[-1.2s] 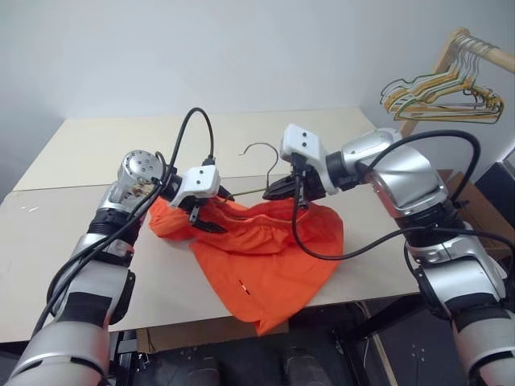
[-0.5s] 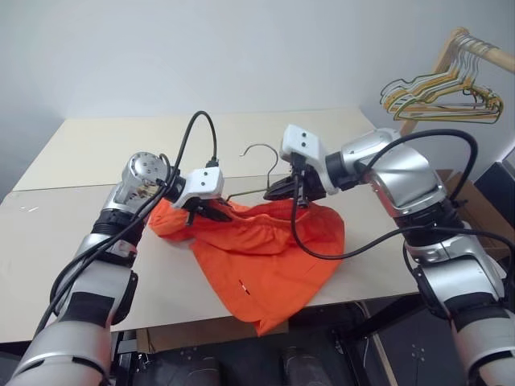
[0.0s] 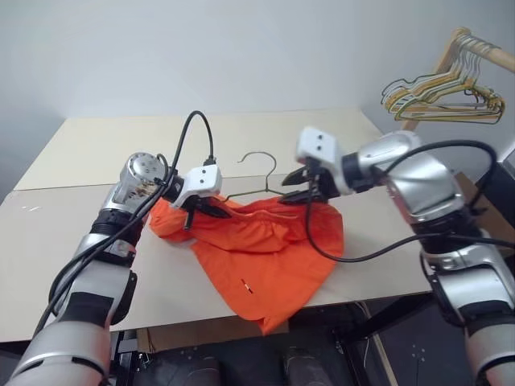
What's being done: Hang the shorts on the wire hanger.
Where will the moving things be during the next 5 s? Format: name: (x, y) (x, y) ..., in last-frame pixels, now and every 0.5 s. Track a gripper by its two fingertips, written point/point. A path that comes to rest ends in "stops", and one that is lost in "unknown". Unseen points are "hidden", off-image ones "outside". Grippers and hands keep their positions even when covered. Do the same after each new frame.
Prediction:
orange shorts: (254, 251) (250, 251) (251, 251) (253, 249) (286, 249) (342, 234) (410, 224) (453, 231) (470, 248) (476, 263) (477, 270)
green wire hanger: (266, 199) (262, 199) (264, 199) (271, 199) (330, 191) (419, 179) (501, 173) hidden hidden hidden hidden
left gripper: (230, 214)/(230, 217) (226, 215)/(227, 218) (228, 214)/(229, 217) (243, 189)/(241, 207) (244, 144)/(245, 181) (232, 104)/(249, 135) (233, 88)/(251, 116) (240, 89)/(257, 117) (244, 91)/(258, 120) (249, 95)/(261, 126) (253, 100)/(262, 131)
right gripper: (282, 184)/(278, 201) (319, 191)/(316, 224) (299, 207)/(298, 218) (306, 226)/(304, 230) (346, 237)/(344, 241) (408, 235)/(407, 239) (462, 236)/(459, 240) outside outside outside outside

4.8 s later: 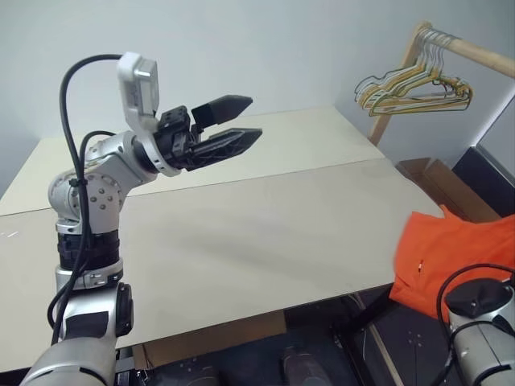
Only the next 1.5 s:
orange shorts: (478, 267) (475, 275) (467, 275) (465, 288)
left gripper: (253, 100)/(262, 131) (253, 100)/(262, 131) (246, 107)/(257, 139) (209, 175)/(227, 204)

